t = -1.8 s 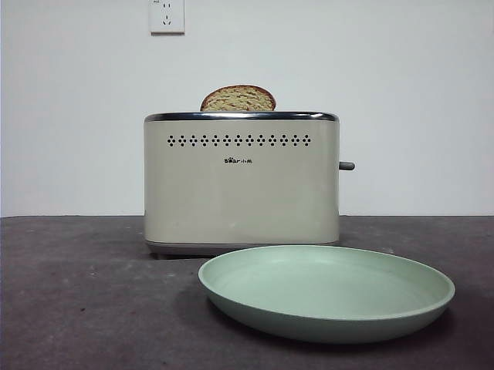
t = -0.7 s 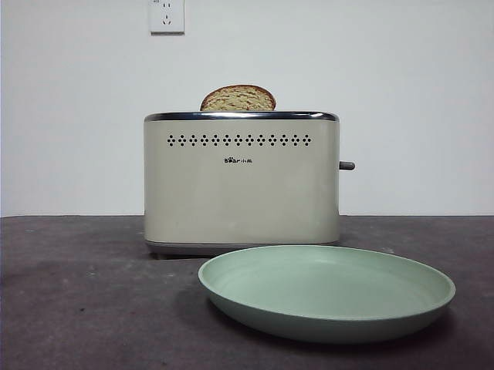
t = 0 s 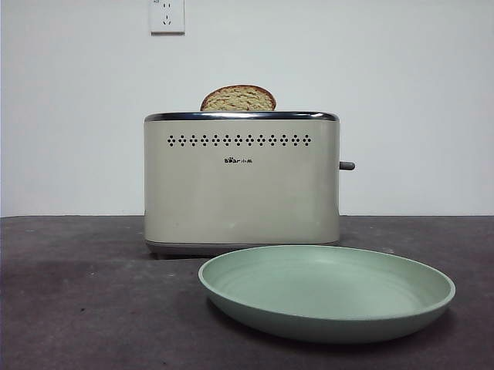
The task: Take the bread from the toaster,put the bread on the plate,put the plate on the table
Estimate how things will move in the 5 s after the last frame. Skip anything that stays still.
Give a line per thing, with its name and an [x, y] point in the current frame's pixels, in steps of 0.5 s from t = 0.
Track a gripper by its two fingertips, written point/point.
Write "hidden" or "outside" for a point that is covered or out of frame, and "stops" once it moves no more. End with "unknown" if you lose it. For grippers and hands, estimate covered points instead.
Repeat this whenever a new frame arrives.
slice of bread: [239, 129] [239, 129] [239, 129] [239, 129] [239, 129] [239, 129] [239, 128] [241, 97] [216, 14] [167, 0] [120, 5]
left gripper: outside outside [50, 3]/[70, 0] [143, 18]/[167, 3] [197, 67]/[226, 46] [218, 99]/[243, 90] [225, 98]/[236, 99] [228, 71]/[238, 72] outside outside outside
right gripper: outside outside outside outside outside outside outside outside [482, 64]/[492, 85] [434, 144]/[473, 165] [393, 231]/[433, 246]

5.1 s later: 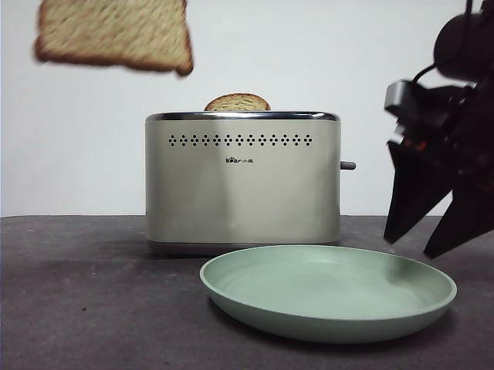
slice of bread: [114, 6] [94, 13] [149, 24] [234, 129] [244, 147] [244, 191] [231, 276] [229, 290] stops
light green plate: [326, 293] [319, 291] [270, 220] [246, 187] [242, 177] [242, 201] [231, 281] [229, 296] stops
left gripper: outside outside outside [215, 99]/[232, 88] [206, 95]/[241, 69] [210, 46]/[240, 12] outside outside outside outside outside
right gripper: [388, 241]/[428, 255] [389, 260]/[405, 263] [350, 197]/[357, 196] [332, 160]/[339, 161] [328, 157]/[336, 157] [327, 175]/[335, 174] [316, 256]/[325, 255] [311, 265]/[344, 274] [340, 38]/[367, 60] [357, 4]/[383, 15] [361, 0]/[388, 7]

